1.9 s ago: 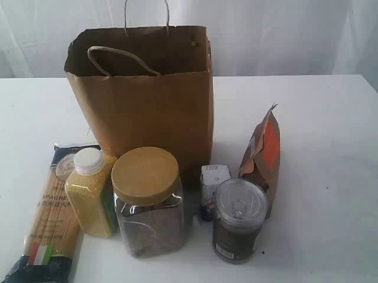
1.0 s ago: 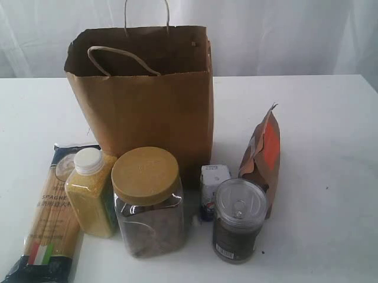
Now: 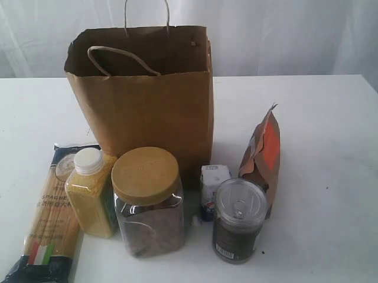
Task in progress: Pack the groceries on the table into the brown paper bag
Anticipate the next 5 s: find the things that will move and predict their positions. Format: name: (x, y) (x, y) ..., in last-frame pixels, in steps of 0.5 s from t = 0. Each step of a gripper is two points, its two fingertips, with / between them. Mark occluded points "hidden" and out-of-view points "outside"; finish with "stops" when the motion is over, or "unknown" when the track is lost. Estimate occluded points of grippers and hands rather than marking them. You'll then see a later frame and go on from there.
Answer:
robot's right gripper: outside outside (315, 199)/(315, 199) (298, 233)/(298, 233) (291, 243)/(306, 224) (281, 248)/(309, 212) (271, 240)/(305, 203) (231, 231)/(278, 200) (218, 230)/(265, 204) (221, 227)/(266, 195) (216, 224)/(251, 189)

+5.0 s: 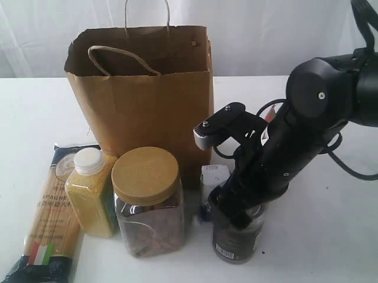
dark can with clear lid: (239, 221) (239, 221) (241, 221) (255, 223) (235, 173) (194, 66) (122, 0) (124, 25) (124, 45) (122, 61) (123, 73)
robot's right gripper: (216, 224)/(251, 189) (228, 232)/(259, 198) (231, 234)/(263, 205) (241, 232)/(278, 204) (227, 176)/(271, 152) (173, 49)/(227, 43) outside outside (103, 24)/(144, 20) (101, 39)/(141, 37) (102, 54)/(141, 52)

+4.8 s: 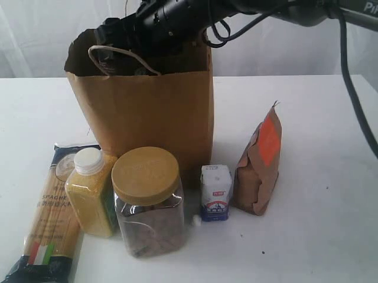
robot's right gripper: (102, 53)/(141, 51) (98, 50)/(143, 49) (97, 56)/(143, 55) outside outside outside outside outside outside outside outside

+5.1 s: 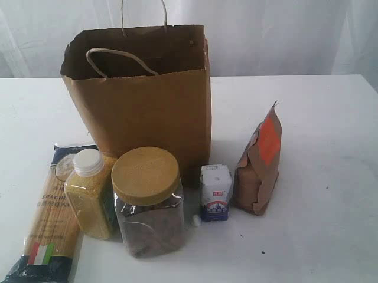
yellow grain bottle with white cap: (93, 195) (93, 195) (93, 195) (93, 195) (93, 195) (92, 195) (89, 191) (82, 190) (68, 177) (53, 134) hidden
robot's left gripper: outside outside (36, 162)/(73, 179) (63, 172)/(101, 203) (61, 187)/(104, 207) (63, 185)/(108, 200) (62, 184)/(102, 196) (68, 187)/(99, 196) (55, 150)/(88, 161) (20, 101)/(57, 117) outside

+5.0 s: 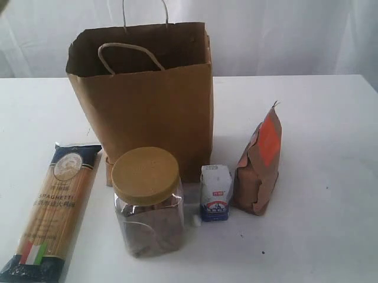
yellow grain bottle with white cap: hidden hidden hidden (158, 67) (165, 69) (170, 71) hidden hidden hidden hidden hidden
robot's left gripper: outside outside (100, 20)/(131, 3) (147, 47)/(177, 36) (163, 62)/(193, 53) (153, 39)/(184, 29) (153, 44)/(191, 31) (137, 1)/(180, 13) outside outside outside

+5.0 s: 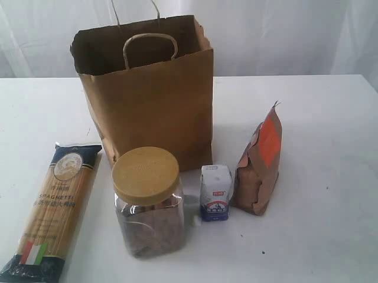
robot's right gripper: outside (312, 84)/(312, 84) (292, 74)/(292, 74) (312, 204)/(312, 204) (180, 179)/(180, 179) (145, 188)/(175, 149) (119, 160)/(165, 107) (131, 195)/(175, 139) (131, 210)/(173, 153) (135, 194)/(167, 138) (124, 196)/(159, 144)

